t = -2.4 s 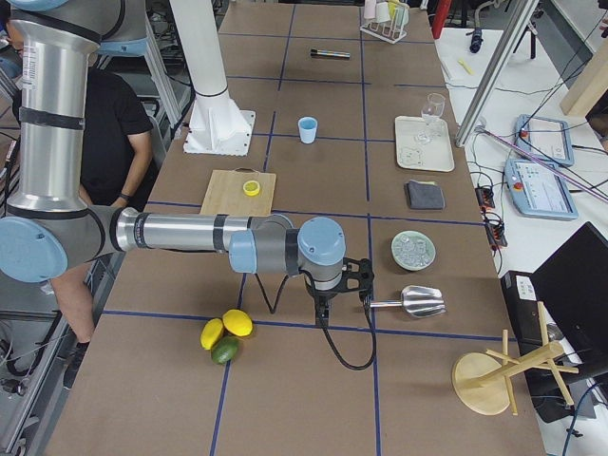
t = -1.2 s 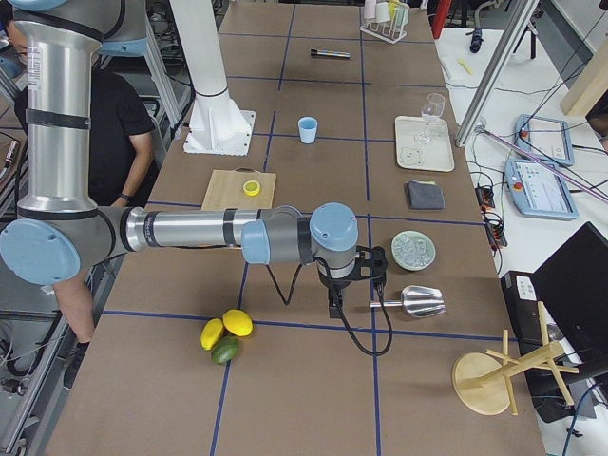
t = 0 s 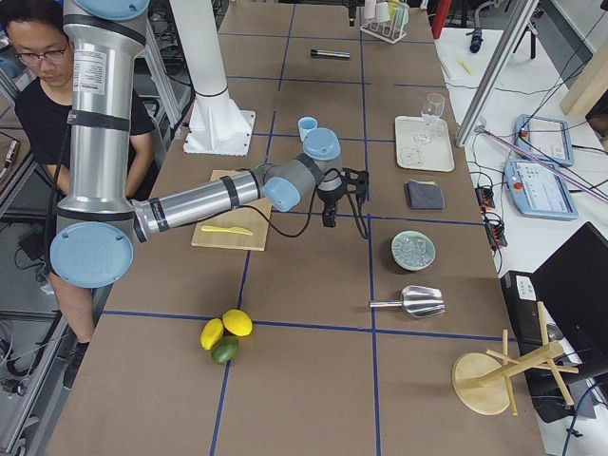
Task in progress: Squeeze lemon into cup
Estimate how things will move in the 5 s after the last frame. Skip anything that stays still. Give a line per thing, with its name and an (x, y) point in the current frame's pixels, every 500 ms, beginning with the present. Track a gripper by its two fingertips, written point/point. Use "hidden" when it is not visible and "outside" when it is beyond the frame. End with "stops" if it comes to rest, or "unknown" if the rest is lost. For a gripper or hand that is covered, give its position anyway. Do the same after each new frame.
robot's right gripper: (337, 199)/(332, 225) (315, 170)/(311, 193) (289, 168)/(286, 188) (270, 169)/(268, 188) (262, 173)/(259, 191) (255, 176)/(253, 194) (253, 180)/(250, 197) (251, 181)/(249, 197) (252, 182)/(250, 196) stops

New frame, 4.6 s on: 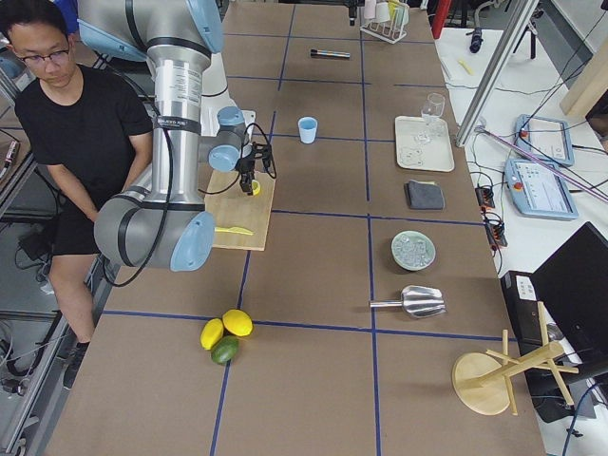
yellow lemon slice: (252, 187) (253, 185) (259, 173) (267, 160) (276, 147) (296, 132) (316, 117) hidden hidden hidden hidden
robot's right gripper: (252, 183)/(251, 195) (252, 180)/(250, 191) (253, 177)/(252, 185) (257, 162)/(255, 173) (274, 143)/(271, 153) (308, 116)/(305, 125) (320, 108)/(318, 116) (315, 110)/(312, 118) (307, 111)/(304, 119) stops

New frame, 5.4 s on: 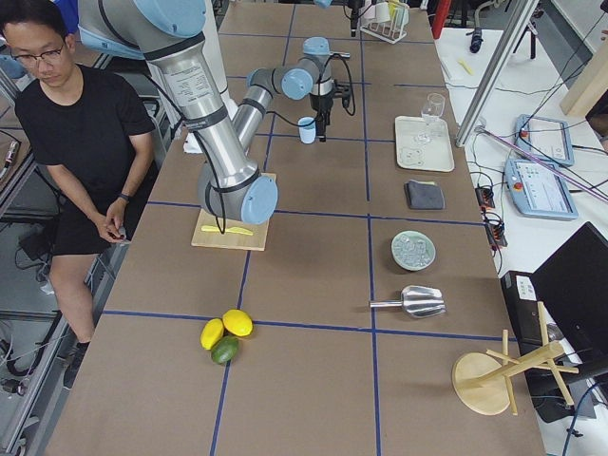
steel muddler with black tip: (331, 54) (331, 54) (331, 54) (331, 54) (331, 54) (331, 54) (343, 45) (356, 35) (358, 37) (357, 41) (347, 48)
robot's left gripper: (353, 29)/(352, 36) (344, 37)/(343, 45) (336, 48)/(334, 56) (334, 49)/(332, 58) (334, 50)/(332, 58) (333, 54)/(332, 57) (339, 50)/(338, 53) (359, 35)/(358, 39) (369, 29)/(367, 32) (363, 38)/(362, 41) (355, 45)/(353, 47)
robot's right gripper: (327, 127)/(324, 143) (348, 154)/(350, 172) (354, 179)/(359, 199) (355, 183)/(360, 205) (355, 183)/(360, 204) (355, 183)/(360, 204) (355, 183)/(361, 205) (352, 200)/(356, 225) (338, 236)/(341, 263) (334, 255)/(337, 285) (335, 255)/(337, 286)

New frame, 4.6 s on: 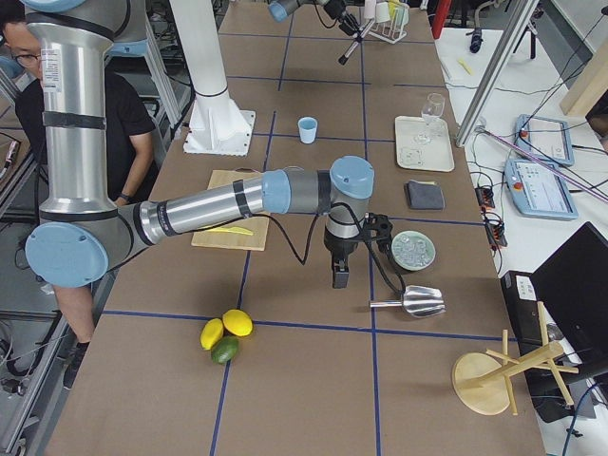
steel muddler with black tip: (357, 42) (345, 49) (334, 60) (324, 71) (318, 79) (314, 86) (314, 89) (318, 91) (322, 97) (322, 102) (321, 107)
robot's left gripper: (363, 39)/(361, 41) (352, 46)/(350, 48) (338, 56)/(337, 58) (327, 67)/(325, 70) (322, 80)/(319, 84) (320, 83)/(318, 87) (319, 87)/(315, 89) (324, 87)/(321, 90) (328, 93)/(325, 96) (327, 96)/(324, 100) (327, 102)/(325, 106)

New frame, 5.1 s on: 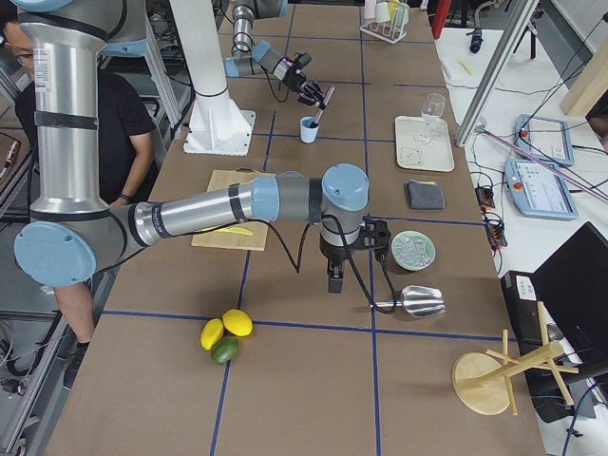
steel muddler with black tip: (321, 108) (322, 105) (326, 98) (339, 82) (341, 72) (343, 62) (343, 55) (335, 57) (332, 59) (329, 62) (327, 64)
robot's left gripper: (328, 104)/(325, 107) (328, 106)/(325, 109) (329, 97)/(325, 99) (343, 79)/(340, 82) (361, 71)/(358, 74) (359, 60)/(357, 64) (346, 53)/(345, 57) (336, 56)/(337, 59) (333, 59)/(333, 62) (332, 62)/(332, 65) (329, 64)/(329, 68)
robot's right gripper: (334, 256)/(333, 288) (334, 256)/(333, 288) (334, 256)/(333, 288) (332, 260)/(331, 292) (336, 278)/(335, 312) (335, 289)/(333, 323) (331, 296)/(330, 330) stops

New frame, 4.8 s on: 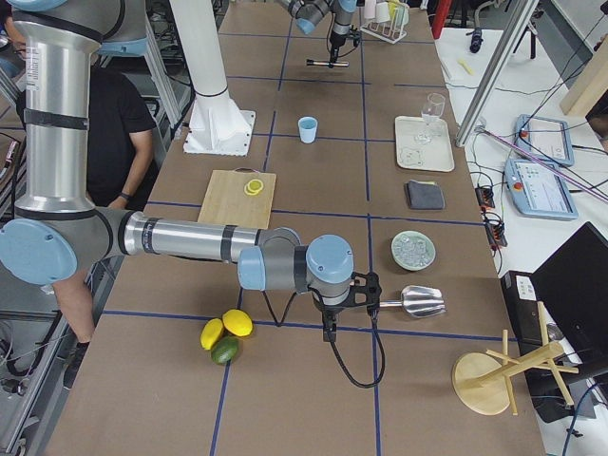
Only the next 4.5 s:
robot's left gripper: (330, 64)/(329, 67) (327, 65)/(327, 68) (328, 59)/(327, 69) (342, 50)/(341, 60) (361, 20)/(358, 29) outside/(349, 6) outside outside stops
robot's right gripper: (331, 297)/(330, 332) (331, 297)/(330, 332) (331, 297)/(331, 332) (332, 297)/(331, 332) (333, 295)/(333, 330) (337, 291)/(337, 326) (338, 290)/(338, 324) stops

